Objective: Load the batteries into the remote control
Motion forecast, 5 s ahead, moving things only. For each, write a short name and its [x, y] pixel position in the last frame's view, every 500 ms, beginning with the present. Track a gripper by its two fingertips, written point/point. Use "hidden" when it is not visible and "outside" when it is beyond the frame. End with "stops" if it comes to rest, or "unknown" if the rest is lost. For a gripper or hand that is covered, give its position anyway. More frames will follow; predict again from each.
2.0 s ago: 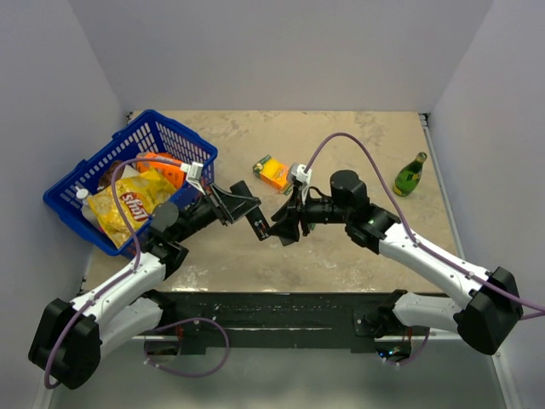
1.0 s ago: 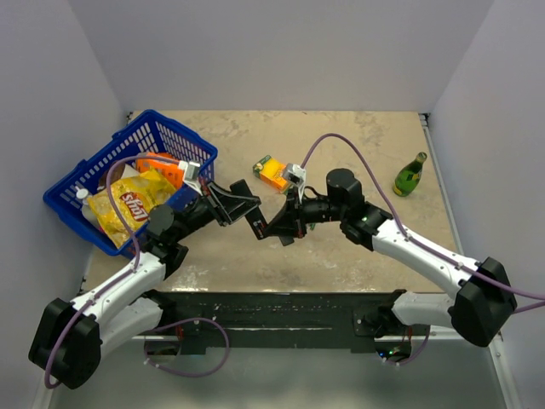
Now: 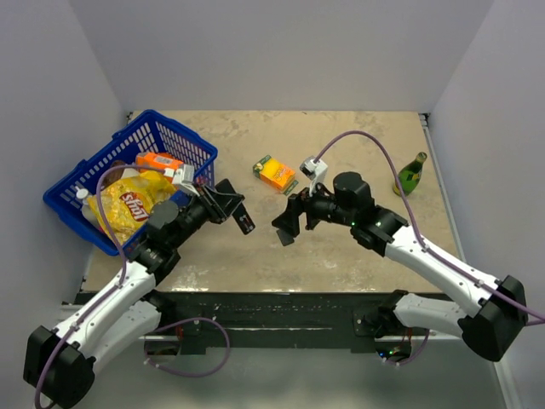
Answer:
black remote control: [235, 206] [227, 214] [224, 215] [224, 215] [224, 215] [224, 215] [225, 215] [226, 216] [230, 217] [236, 217] [238, 217]
robot's left gripper: [240, 194]/[242, 195] [229, 202]/[232, 202] [225, 203]/[228, 203] [225, 203]/[227, 203] [225, 203]/[228, 203] [225, 203]/[228, 203] [226, 203]/[228, 203] [226, 204]/[229, 204] [231, 205]/[234, 205] [239, 206]/[241, 206] [241, 204]/[243, 203]
robot's right gripper: [273, 221]/[290, 207] [283, 244]/[301, 235] [279, 244]/[292, 238] [278, 243]/[291, 237] [279, 243]/[291, 237] [284, 242]/[297, 236] [283, 242]/[296, 235] [283, 240]/[291, 235] [287, 241]/[295, 236] [269, 236]/[277, 229] [258, 233]/[266, 226]

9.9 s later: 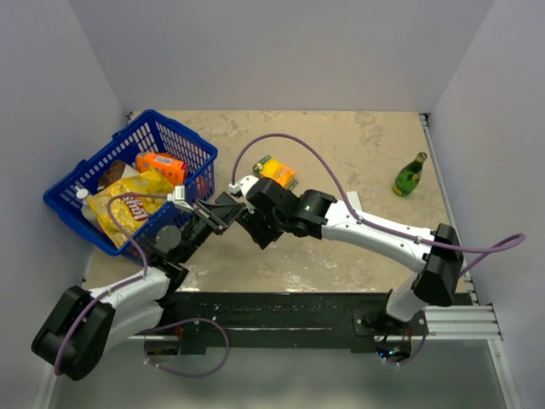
robot's right gripper: [256, 238]/[268, 225] [254, 239]/[270, 223] [252, 238]/[272, 217] [259, 223]/[279, 207] [254, 227]/[271, 215] [250, 227]/[266, 215] [248, 223]/[262, 212] [252, 216]/[268, 201] [284, 241]/[287, 209] [267, 262]/[258, 239] [266, 255]/[257, 234]

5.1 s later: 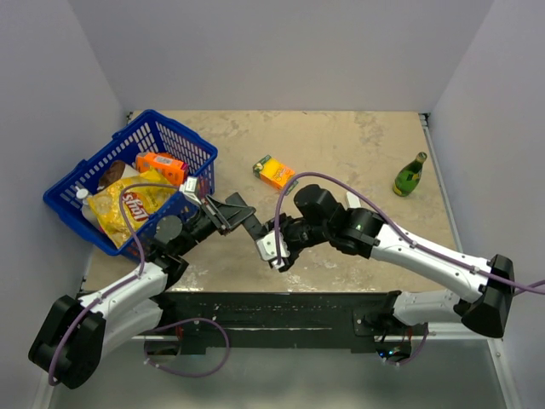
black remote control: [248, 220] [248, 220] [248, 220] [247, 220] [248, 222] [252, 223] [246, 220] [246, 220] [247, 220] [255, 221] [264, 235]
robot's left gripper: [254, 209]/[254, 208] [254, 209]/[254, 208] [255, 210]/[255, 209] [254, 210]/[254, 209] [255, 213]/[255, 212] [259, 211]/[260, 211] [251, 208]/[253, 208] [250, 208]/[252, 208] [250, 207]/[252, 207] [226, 195]/[243, 191] [129, 191]/[156, 186]
robot's right gripper: [266, 255]/[257, 234] [264, 255]/[255, 235] [261, 250]/[254, 233] [259, 250]/[252, 234] [259, 251]/[252, 236] [264, 249]/[257, 223] [264, 240]/[277, 208] [251, 245]/[271, 226] [247, 237]/[254, 231] [256, 239]/[265, 231] [269, 255]/[279, 248]

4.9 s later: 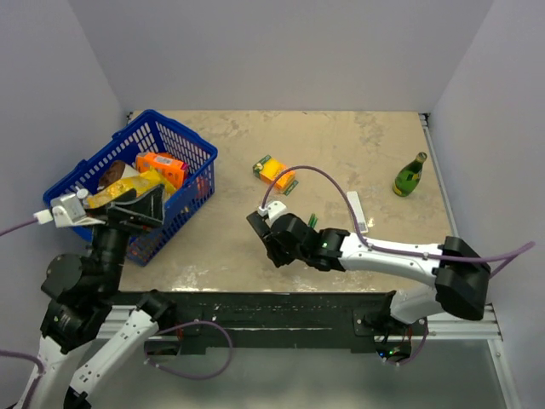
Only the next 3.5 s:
black remote control: [266, 235] [258, 234] stops
robot's left gripper: [135, 187]/[162, 182] [147, 206]/[178, 203] [149, 209]/[179, 206] [145, 209]/[176, 206] [137, 210]/[168, 203] [128, 208]/[159, 200] [123, 207]/[155, 198] [120, 207]/[154, 198]
robot's right gripper: [270, 254]/[279, 247] [259, 248]/[268, 242] [256, 244]/[266, 238] [247, 236]/[272, 223] [327, 169]/[357, 175] [386, 176]/[416, 189] [408, 194]/[441, 203] [412, 201]/[445, 210]

